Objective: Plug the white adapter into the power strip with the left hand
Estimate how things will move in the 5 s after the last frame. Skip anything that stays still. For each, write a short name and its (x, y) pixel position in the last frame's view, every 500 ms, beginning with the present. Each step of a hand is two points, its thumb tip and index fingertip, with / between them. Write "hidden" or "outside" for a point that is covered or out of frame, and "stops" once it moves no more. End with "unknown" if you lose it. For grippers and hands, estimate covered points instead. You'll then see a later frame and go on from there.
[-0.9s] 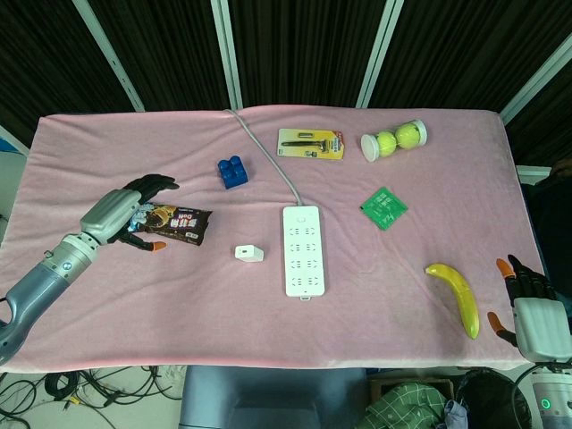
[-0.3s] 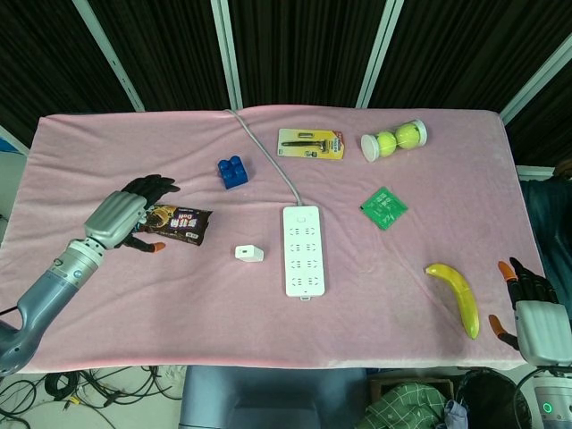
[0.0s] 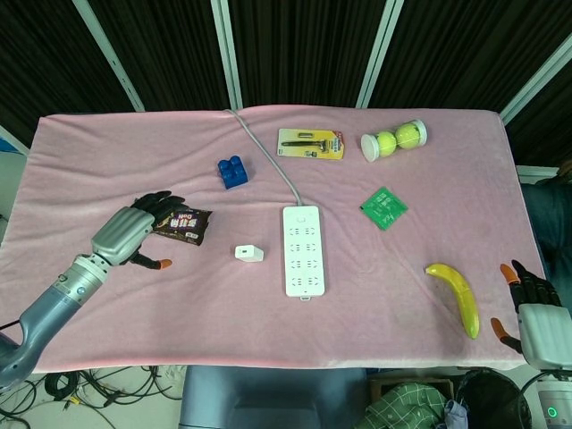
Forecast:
white adapter: (249, 254) (249, 254) (249, 254) (249, 254) (249, 254) (249, 254) (253, 247) (254, 230) (266, 214) (282, 214) hidden
left robot hand: (172, 263)/(189, 207) (172, 271)/(185, 225) (209, 264)/(221, 233) (238, 261)/(249, 234) (246, 261)/(255, 239) (248, 261)/(253, 244) (252, 255)/(256, 238) (253, 238)/(258, 221) (265, 222)/(272, 204) (283, 222)/(293, 206) (293, 228)/(304, 212)

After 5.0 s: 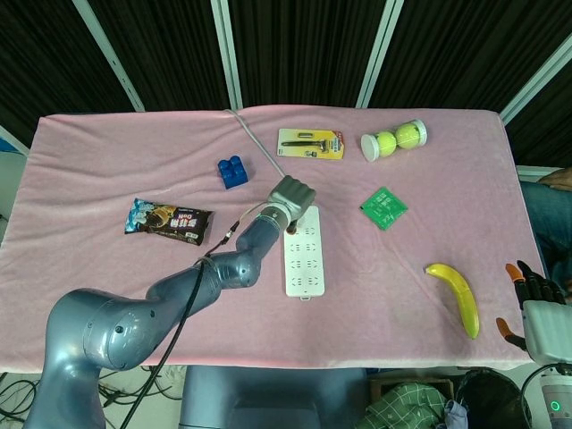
left robot hand: (293, 228)/(304, 212) (293, 233)/(304, 216) (289, 231)/(300, 214) (289, 231)/(300, 214) (292, 232)/(303, 215) (294, 235)/(305, 218) (293, 236)/(304, 219) (295, 238)/(306, 221) (297, 241)/(308, 223) (296, 244)/(311, 218) (279, 240)/(307, 198)

